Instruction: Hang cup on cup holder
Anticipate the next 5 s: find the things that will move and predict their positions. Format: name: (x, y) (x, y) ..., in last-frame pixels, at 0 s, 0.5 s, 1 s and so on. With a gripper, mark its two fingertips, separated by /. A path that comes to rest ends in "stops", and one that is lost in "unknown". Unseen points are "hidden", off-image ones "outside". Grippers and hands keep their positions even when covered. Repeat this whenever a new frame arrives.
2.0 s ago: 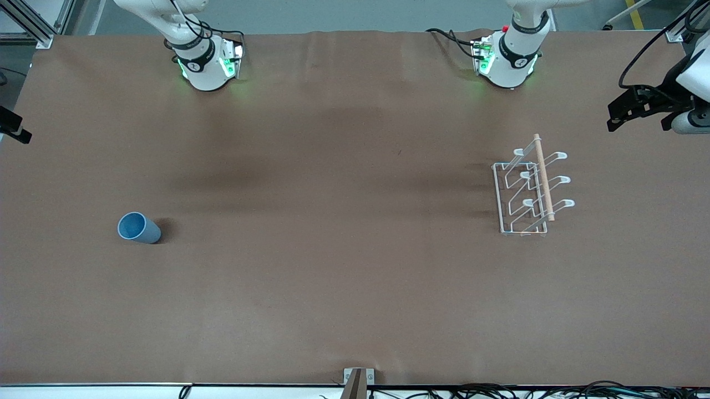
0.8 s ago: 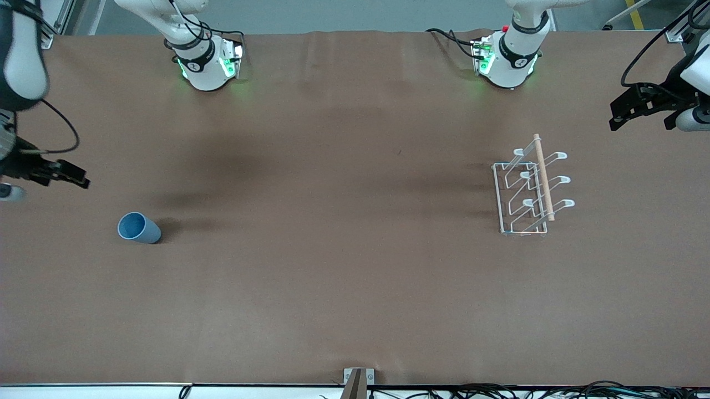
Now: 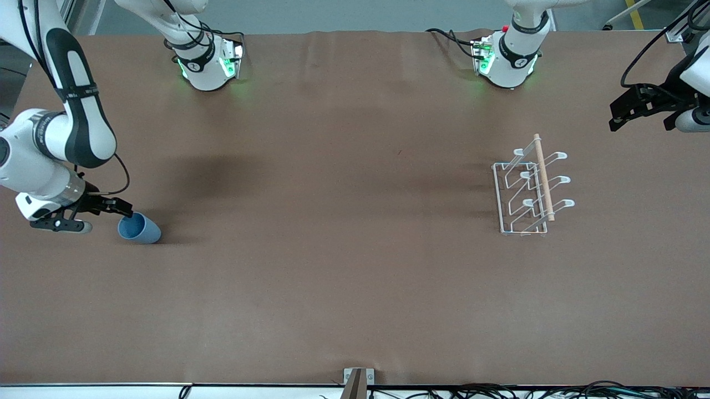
blue cup: (139, 228) (140, 229) (140, 232) (153, 224) (175, 212) (211, 200) (247, 188) (273, 180) (295, 174) (308, 169) (311, 166)
robot's left gripper: (613, 128)/(664, 126) (613, 127)/(664, 126) (613, 125)/(664, 124) (616, 123)/(667, 122) (616, 123)/(667, 122) (609, 125)/(659, 125) (555, 124)/(599, 131) (462, 100)/(504, 122) (410, 96)/(449, 125) (365, 99)/(400, 131) (331, 131)/(362, 164)
robot's right gripper: (98, 211)/(128, 214) (109, 221)/(134, 224) (119, 230)/(122, 231) (124, 228)/(126, 228) (156, 207)/(157, 207) (193, 195)/(194, 195) (242, 186)/(242, 186) (264, 177)/(264, 178) (289, 171)/(289, 172) (299, 171)/(299, 171) (303, 164)/(303, 164)

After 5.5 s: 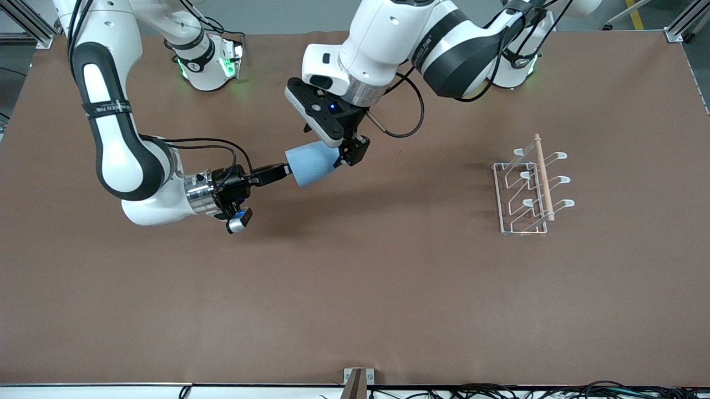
blue cup: (314, 163) (317, 163) (320, 164) (333, 165) (390, 168) (469, 178) (539, 176) (553, 179) (541, 188) (535, 197) (537, 203)
robot's left gripper: (308, 132)/(335, 165) (305, 140)/(329, 171) (309, 149)/(328, 176) (322, 147)/(340, 173) (369, 146)/(390, 169) (462, 162)/(482, 187) (531, 167)/(547, 194) (549, 169)/(562, 196) (538, 178)/(550, 203) (532, 187)/(542, 212) (535, 192)/(545, 217)
robot's right gripper: (305, 163)/(305, 164) (306, 163)/(306, 163) (307, 164)/(307, 164) (302, 163)/(302, 166) (239, 177)/(250, 176) (169, 186)/(187, 186) (91, 197)/(120, 198) (19, 195)/(56, 199) outside/(31, 175) outside/(28, 167) outside/(32, 151)

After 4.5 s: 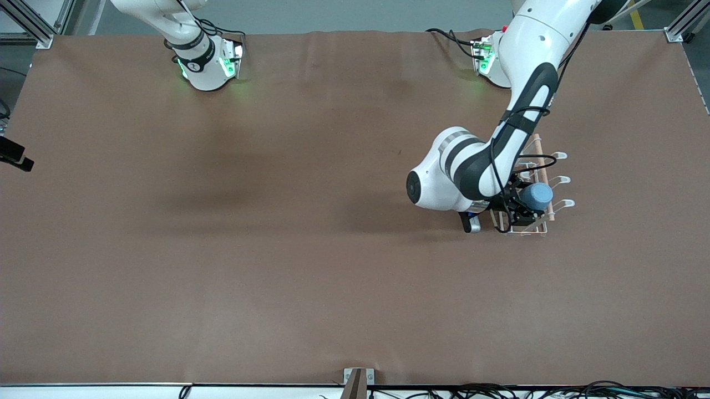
blue cup: (535, 197) (536, 203) (520, 206) stops
robot's left gripper: (532, 187)/(542, 212) (535, 192)/(545, 217) (518, 193)/(537, 221) (500, 189)/(532, 210) (507, 187)/(551, 193) (549, 177)/(600, 177) (590, 154)/(645, 150) (598, 145)/(649, 140) (604, 130)/(652, 123) (594, 121)/(644, 120) (596, 122)/(646, 125)
robot's right gripper: outside/(29, 167) outside/(31, 151) outside/(41, 151) stops

